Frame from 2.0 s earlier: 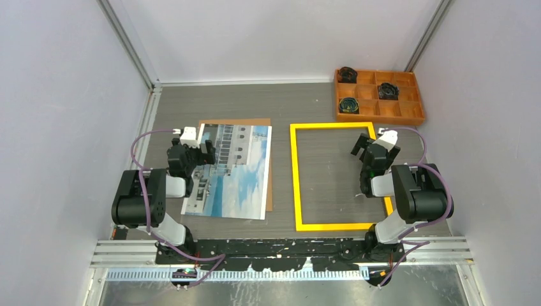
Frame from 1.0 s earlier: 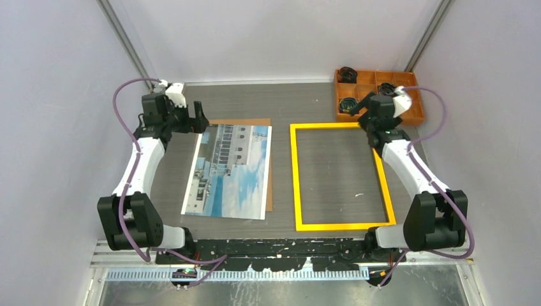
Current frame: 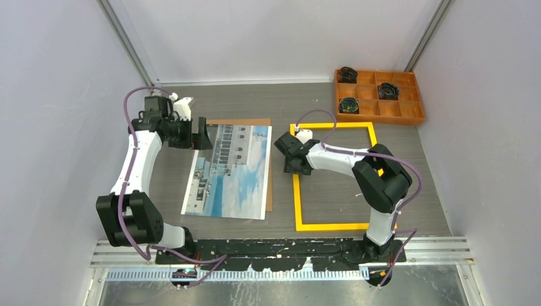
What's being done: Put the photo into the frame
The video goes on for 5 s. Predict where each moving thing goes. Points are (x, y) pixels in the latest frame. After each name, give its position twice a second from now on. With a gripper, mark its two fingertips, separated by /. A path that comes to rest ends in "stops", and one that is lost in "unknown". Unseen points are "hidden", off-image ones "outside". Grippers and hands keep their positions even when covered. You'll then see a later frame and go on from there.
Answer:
yellow wooden picture frame: (338, 174) (333, 176) (307, 161) (285, 152) (274, 147) (283, 145) (290, 145) (302, 145) (315, 148) (314, 151) (298, 152)
photo of building and sky: (230, 170) (230, 170) (230, 170) (230, 170) (230, 170) (230, 170) (230, 170) (230, 170) (230, 170) (229, 170) (218, 167)
brown backing board: (233, 164) (233, 164) (233, 164) (233, 164) (233, 164) (233, 164) (233, 164) (233, 164) (233, 164) (232, 164) (221, 161)
clear plastic sheet: (230, 170) (230, 170) (230, 170) (230, 170) (230, 170) (230, 170) (230, 170) (230, 170) (230, 170) (229, 170) (218, 167)
robot's left gripper: (191, 145)/(212, 146) (203, 150)/(223, 155) (207, 153)/(227, 157) (215, 150)/(235, 153) (225, 136)/(246, 140) (244, 132)/(264, 139) (267, 127)/(286, 138) (276, 127)/(294, 140) (253, 143)/(271, 157) (237, 143)/(256, 154) (219, 139)/(240, 145)
robot's right gripper: (292, 169)/(303, 171) (291, 170)/(296, 170) (267, 141)/(272, 143) (260, 122)/(264, 125) (258, 110)/(261, 114) (273, 112)/(275, 119) (280, 112)/(288, 122) (298, 119)/(307, 124) (330, 129)/(337, 131) (336, 135)/(343, 136) (328, 144)/(335, 145)

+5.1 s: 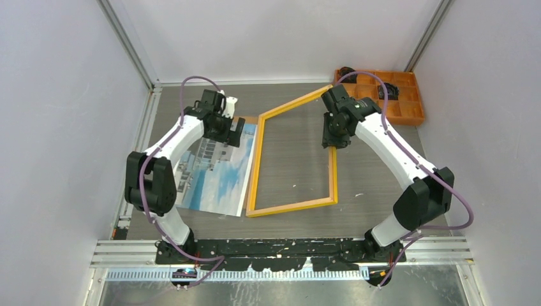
photo of building and sky: (215, 166) (206, 163) (201, 161) (200, 161) (200, 161) (200, 161) (200, 161) (199, 161) (196, 161) stops
brown backing board: (218, 161) (209, 158) (205, 156) (204, 156) (204, 156) (204, 156) (204, 156) (203, 156) (201, 155) (196, 155) (196, 155)
clear plastic sheet: (215, 166) (206, 163) (201, 161) (200, 161) (200, 161) (200, 161) (200, 161) (199, 161) (196, 161) stops
robot's left gripper: (218, 139)/(239, 145) (213, 149)/(233, 157) (215, 152)/(234, 163) (219, 154)/(237, 168) (228, 156)/(245, 171) (182, 130)/(204, 135) (149, 149)/(172, 147) (129, 159)/(154, 155) (133, 166)/(157, 163) (142, 167)/(164, 167) (127, 156)/(150, 158)
robot's right gripper: (326, 147)/(333, 148) (326, 157)/(332, 157) (325, 161)/(330, 161) (324, 160)/(338, 159) (316, 142)/(336, 145) (286, 112)/(305, 122) (219, 141)/(242, 144) (225, 163)/(246, 167) (213, 157)/(234, 161) (216, 157)/(236, 162) (215, 174)/(235, 179)

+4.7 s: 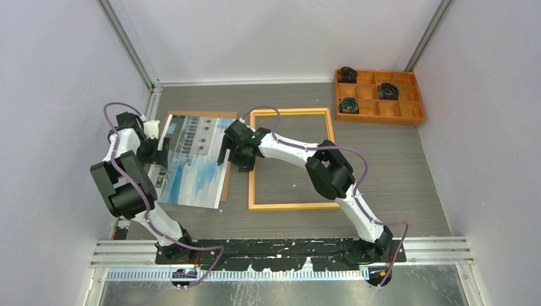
photo of building and sky: (193, 160) (193, 160) (193, 160) (193, 160) (196, 159) (199, 160) (200, 161) stops
brown backing board: (196, 155) (196, 155) (196, 155) (196, 155) (199, 154) (202, 155) (203, 156) stops
clear plastic sheet: (193, 160) (193, 160) (193, 160) (193, 160) (196, 159) (199, 160) (200, 161) stops
robot's left gripper: (145, 166)/(167, 166) (120, 161)/(144, 164) (124, 164)/(147, 166) (128, 164)/(150, 166) (134, 162)/(156, 166) (138, 160)/(158, 166) (141, 160)/(159, 166) (141, 160)/(159, 166) (143, 157)/(162, 163) (147, 149)/(164, 155) (148, 149)/(165, 155)
robot's right gripper: (219, 165)/(239, 171) (217, 171)/(237, 176) (222, 158)/(241, 165) (219, 155)/(237, 163) (218, 153)/(235, 162) (219, 157)/(236, 164) (218, 163)/(236, 166) (221, 160)/(241, 161) (228, 155)/(248, 157) (229, 148)/(249, 151) (225, 144)/(243, 149)

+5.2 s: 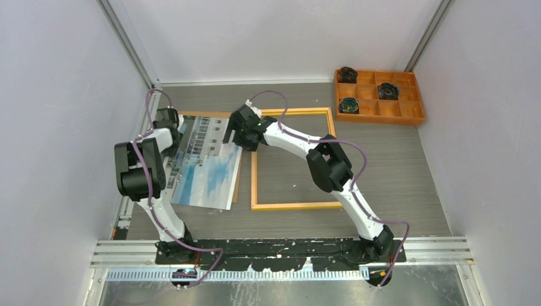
yellow wooden picture frame: (296, 157) (296, 157) (296, 157) (296, 157) (296, 157) (296, 157) (296, 157) (293, 160) (286, 166) (281, 169) (281, 169)
photo of building and sky: (204, 161) (204, 161) (204, 161) (205, 161) (204, 161) (204, 161) (204, 161) (203, 161) (199, 161) (189, 161) (189, 161)
brown backing board: (207, 156) (207, 156) (207, 156) (207, 156) (207, 156) (207, 156) (207, 156) (207, 156) (202, 156) (194, 156) (194, 156)
clear plastic sheet: (204, 161) (204, 160) (205, 158) (234, 153) (287, 156) (294, 174) (295, 176) (292, 174) (285, 170) (280, 162) (276, 149)
robot's left gripper: (148, 149)/(165, 155) (148, 148)/(164, 154) (146, 149)/(163, 155) (149, 133)/(173, 142) (215, 131)/(233, 145) (239, 137)/(255, 146) (246, 149)/(255, 154) (249, 157)/(257, 161) (239, 161)/(245, 165) (222, 154)/(238, 160) (203, 134)/(220, 138)
robot's right gripper: (224, 143)/(242, 149) (215, 135)/(233, 142) (211, 135)/(219, 139) (252, 128)/(252, 128) (317, 142)/(317, 143) (330, 154)/(331, 154) (330, 155)/(330, 155) (328, 156)/(329, 156) (318, 155)/(318, 155) (312, 146)/(312, 146) (297, 118)/(297, 118)

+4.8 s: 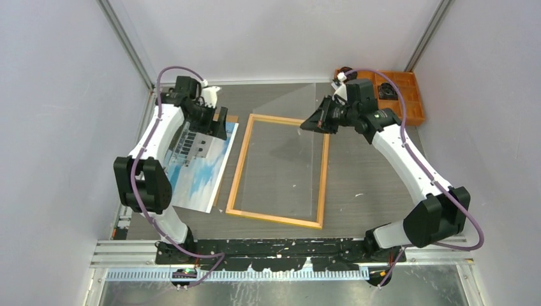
clear plastic sheet: (277, 148) (273, 152) (272, 160) (271, 164) (272, 165) (272, 166) (275, 167) (277, 167) stops
robot's left gripper: (209, 133)/(226, 138) (199, 151)/(216, 155) (205, 157)/(221, 162) (208, 157)/(224, 164) (209, 157)/(225, 164) (209, 157)/(225, 164) (209, 154)/(225, 162) (209, 154)/(225, 162) stops
robot's right gripper: (303, 126)/(303, 126) (296, 127)/(297, 127) (299, 131)/(305, 139) (298, 142)/(302, 150) (292, 150)/(295, 155) (299, 154)/(299, 155) (302, 156)/(303, 157) (304, 155)/(304, 155) (305, 154)/(305, 154) stops

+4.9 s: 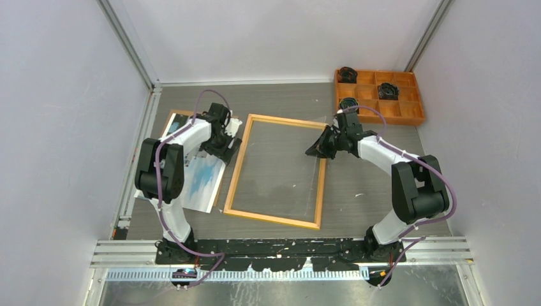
clear plastic sheet: (280, 167) (281, 164) (278, 163) (275, 159) (272, 154) (272, 153) (271, 152) (271, 148) (269, 144) (272, 156) (275, 161)
robot's right gripper: (308, 153)/(308, 153) (308, 149)/(309, 150) (306, 148)/(306, 148) (301, 144)/(301, 144) (297, 135)/(297, 136) (293, 132)/(293, 133) (293, 130)/(294, 130) (295, 125)/(295, 125) (295, 124)/(295, 125) (300, 138)/(300, 138) (301, 145)/(301, 146)

